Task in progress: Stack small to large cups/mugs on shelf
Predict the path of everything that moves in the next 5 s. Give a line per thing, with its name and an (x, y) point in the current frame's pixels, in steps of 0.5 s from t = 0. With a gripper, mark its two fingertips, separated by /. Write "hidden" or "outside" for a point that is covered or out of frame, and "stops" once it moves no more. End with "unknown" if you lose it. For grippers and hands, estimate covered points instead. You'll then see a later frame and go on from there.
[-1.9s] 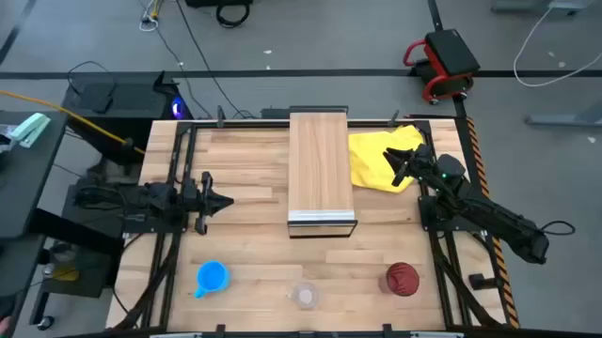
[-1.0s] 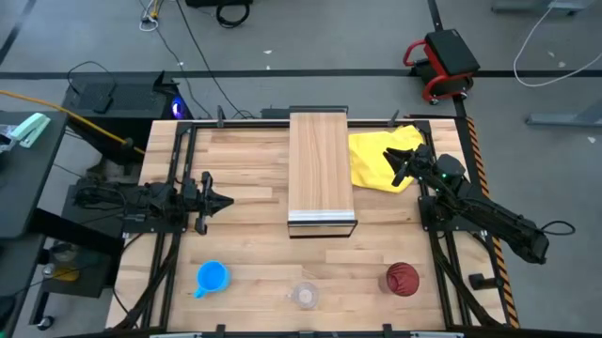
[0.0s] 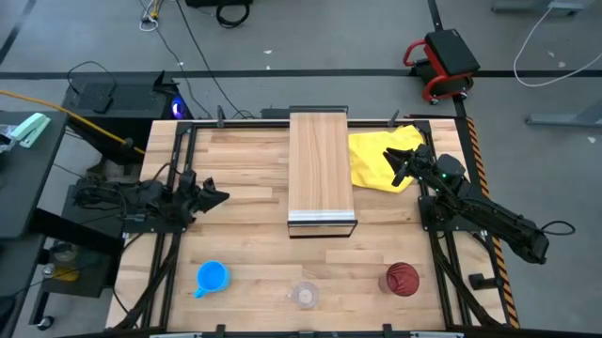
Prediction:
blue plastic mug: (213, 278) (213, 278) (213, 278) (213, 278) (213, 278) (213, 278) (213, 280) (214, 278) (224, 267) (238, 254) (245, 249)
robot's left gripper: (230, 196)/(230, 196) (228, 186)/(227, 187) (201, 161)/(200, 162) (223, 178)/(224, 178) (198, 227)/(199, 228) (198, 257)/(204, 261) (201, 263)/(210, 267) (202, 263)/(208, 266) (210, 259)/(211, 259) (225, 247)/(225, 247) (235, 239)/(235, 239)
robot's right gripper: (383, 152)/(386, 149) (386, 146)/(386, 147) (443, 138)/(437, 134) (464, 139)/(454, 136) (452, 152)/(443, 148) (415, 164)/(411, 162) (406, 164)/(403, 162) (406, 164)/(403, 161) (404, 166)/(401, 164) (405, 167)/(401, 164) (384, 179)/(382, 176)

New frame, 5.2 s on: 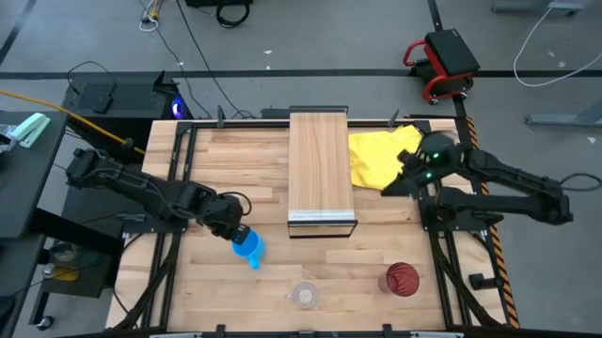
blue plastic mug: (248, 247) (248, 249) (251, 250) (263, 253) (260, 258) (259, 260) (259, 259) (257, 256) (258, 251) (257, 246) (256, 246)
robot's left gripper: (236, 237)/(236, 237) (236, 237)/(237, 238) (244, 235)/(244, 236) (257, 238)/(258, 239) (253, 244)/(253, 245) (255, 244)/(255, 246) (255, 244)/(256, 248) (253, 238)/(255, 244) (252, 236)/(255, 244) (246, 230)/(251, 239) (230, 226)/(236, 234)
robot's right gripper: (381, 196)/(381, 194) (384, 199)/(387, 197) (387, 198)/(390, 195) (389, 221)/(392, 217) (391, 231)/(394, 228) (389, 231)/(391, 228) (387, 233)/(390, 230) (387, 233)/(390, 230) (387, 233)/(390, 230) (387, 234)/(389, 231) (382, 228)/(384, 224)

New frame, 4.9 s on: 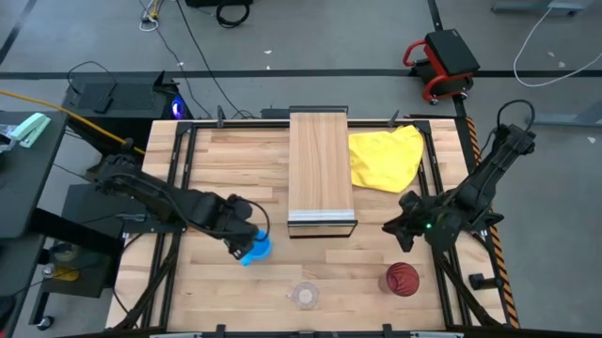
small clear mug: (304, 296) (304, 296) (304, 296) (304, 296) (304, 296) (304, 296) (304, 296) (305, 295) (307, 285) (307, 262) (307, 240)
robot's left gripper: (231, 226)/(238, 235) (224, 233)/(230, 241) (254, 277)/(256, 286) (290, 281)/(293, 287) (292, 275)/(295, 282) (299, 281)/(301, 288) (298, 282)/(300, 288) (299, 280)/(301, 284) (300, 280)/(301, 281) (301, 274)/(301, 274) (298, 232)/(298, 232)
robot's right gripper: (383, 229)/(385, 226) (384, 228)/(385, 226) (369, 236)/(372, 233) (381, 244)/(383, 240) (388, 246)/(390, 241) (388, 245)/(390, 240) (387, 244)/(389, 239) (387, 244)/(389, 239) (386, 243)/(388, 238) stops

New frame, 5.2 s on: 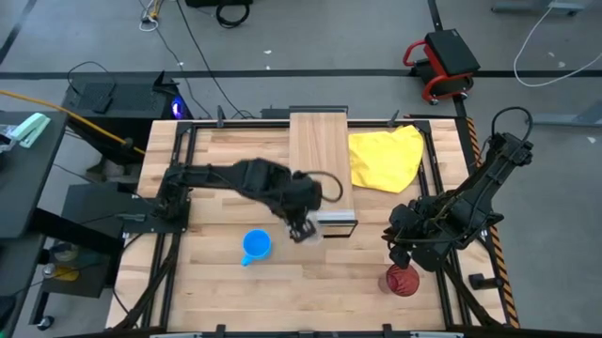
small clear mug: (307, 231) (312, 198) (316, 194) (316, 196) (317, 197) stops
robot's left gripper: (300, 214)/(300, 215) (305, 175)/(305, 175) (311, 178)/(311, 178) (311, 180)/(312, 180) (314, 182)/(315, 184) (317, 182)/(318, 184) (319, 179)/(321, 184) (316, 174)/(320, 180) (309, 168)/(313, 175) (290, 173)/(294, 180) (290, 188)/(293, 194)
robot's right gripper: (383, 238)/(385, 233) (371, 216)/(374, 211) (349, 190)/(351, 187) (339, 194)/(340, 192) (337, 198)/(338, 196) (337, 198)/(338, 197) (337, 198)/(338, 197) (337, 199)/(338, 197) (334, 202)/(335, 201) (333, 200)/(334, 198) (333, 197)/(334, 195)

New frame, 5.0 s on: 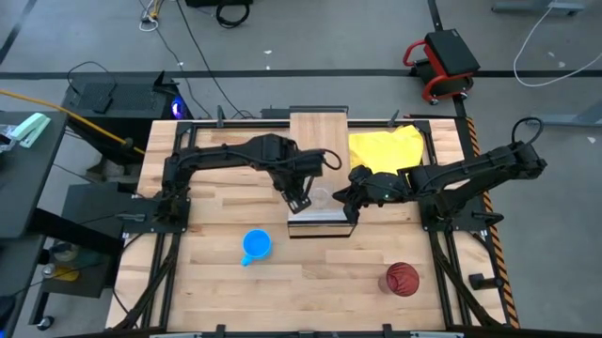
robot's left gripper: (290, 188)/(293, 194) (295, 188)/(298, 194) (280, 185)/(284, 191) (258, 195)/(261, 199) (238, 194)/(242, 198) (237, 193)/(241, 197) (237, 197)/(241, 200) (233, 211)/(239, 216) (232, 228)/(239, 232) (242, 239)/(250, 243) (246, 236)/(252, 238)
robot's right gripper: (333, 197)/(334, 195) (333, 197)/(334, 195) (349, 205)/(350, 203) (378, 190)/(378, 188) (378, 183)/(378, 182) (377, 184)/(377, 184) (378, 190)/(379, 190) (385, 202)/(386, 200) stops

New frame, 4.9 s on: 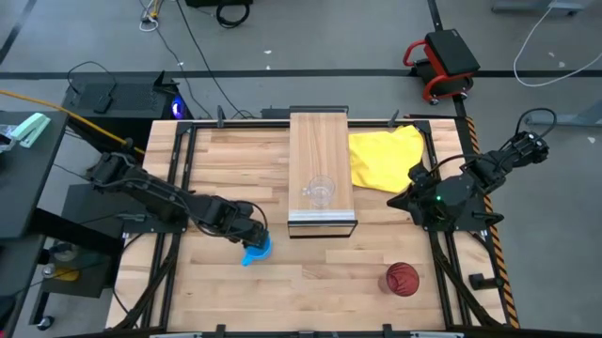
blue plastic mug: (256, 246) (261, 239) (264, 232) (251, 210) (250, 161) (271, 141) (295, 143) (304, 151) (305, 151) (307, 153) (309, 155)
robot's left gripper: (245, 237)/(252, 239) (250, 230)/(252, 231) (252, 224)/(253, 225) (241, 200)/(241, 201) (237, 151)/(238, 152) (262, 127)/(263, 127) (289, 129)/(290, 129) (299, 136)/(299, 136) (300, 136)/(300, 136) (302, 140)/(303, 141) (303, 137)/(304, 142)
robot's right gripper: (387, 204)/(388, 203) (387, 204)/(388, 203) (385, 205)/(385, 204) (384, 205)/(385, 204) (381, 197)/(382, 195) (375, 172)/(376, 171) (364, 157)/(365, 157) (336, 151)/(336, 151) (325, 153)/(325, 153) stops

